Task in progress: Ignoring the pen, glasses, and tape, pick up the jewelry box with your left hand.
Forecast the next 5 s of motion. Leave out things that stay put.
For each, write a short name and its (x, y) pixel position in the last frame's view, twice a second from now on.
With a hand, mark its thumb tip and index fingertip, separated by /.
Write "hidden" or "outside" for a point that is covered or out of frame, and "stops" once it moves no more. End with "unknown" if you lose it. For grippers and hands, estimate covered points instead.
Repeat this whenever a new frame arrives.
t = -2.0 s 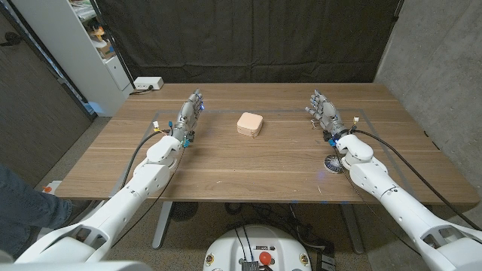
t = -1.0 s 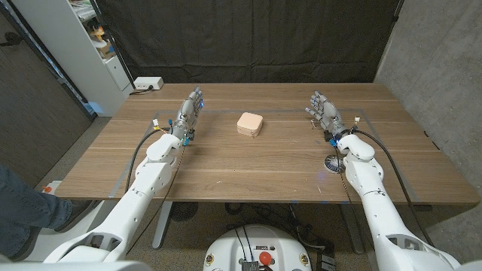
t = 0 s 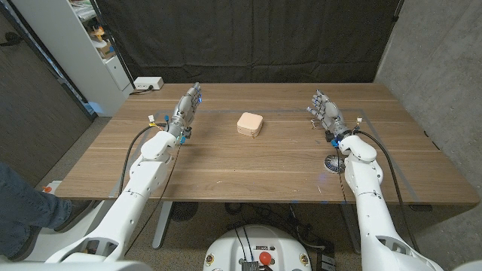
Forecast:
left robot hand: (199, 88)/(197, 83) (200, 84)/(199, 79) (202, 81)/(201, 77) (204, 79)/(204, 75) (206, 78)/(206, 74) (210, 76)/(211, 73) (214, 75)/(214, 72) (219, 73)/(215, 70) (223, 72)/(217, 69) (228, 73)/(221, 67) (233, 75)/(224, 67)
right robot hand: (319, 96)/(317, 90) (322, 96)/(320, 90) (323, 96)/(321, 90) (325, 95)/(322, 89) (326, 94)/(323, 89) (328, 94)/(325, 88) (328, 93)/(325, 88) (329, 93)/(326, 87) (330, 93)/(327, 87) stops

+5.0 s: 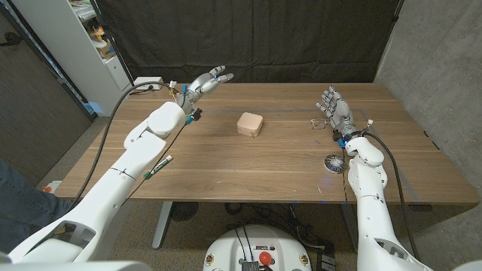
left robot hand: (233, 75)/(224, 67) (237, 76)/(227, 66) (242, 77)/(233, 65) (245, 77)/(236, 64) (250, 81)/(241, 66) (253, 84)/(245, 68) (255, 88)/(248, 69) (258, 92)/(251, 71) (258, 96)/(252, 72) (259, 99)/(254, 74) (260, 103)/(254, 77)

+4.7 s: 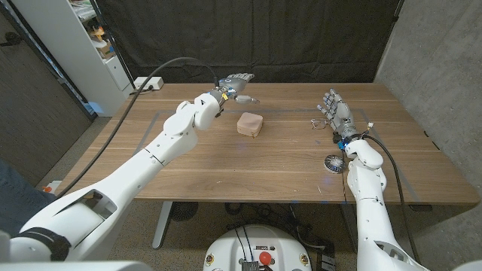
left robot hand: (260, 101)/(254, 75) (260, 105)/(255, 79) (261, 109)/(256, 82) (261, 112)/(256, 85) (261, 115)/(256, 88) (261, 118)/(256, 91) (261, 119)/(257, 94) (261, 121)/(257, 96) (262, 123)/(257, 99) (262, 125)/(257, 101) (263, 127)/(259, 104)

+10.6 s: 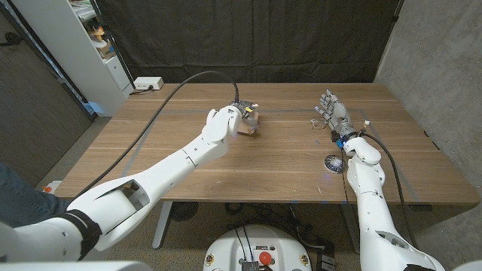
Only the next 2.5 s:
pale pink jewelry box: (246, 122) (246, 119) (246, 117) (245, 113) (244, 108) (242, 105)
left robot hand: (258, 128)/(258, 105) (258, 126)/(257, 102) (258, 123)/(257, 99) (259, 119)/(256, 95) (257, 114)/(254, 90) (256, 111)/(252, 87)

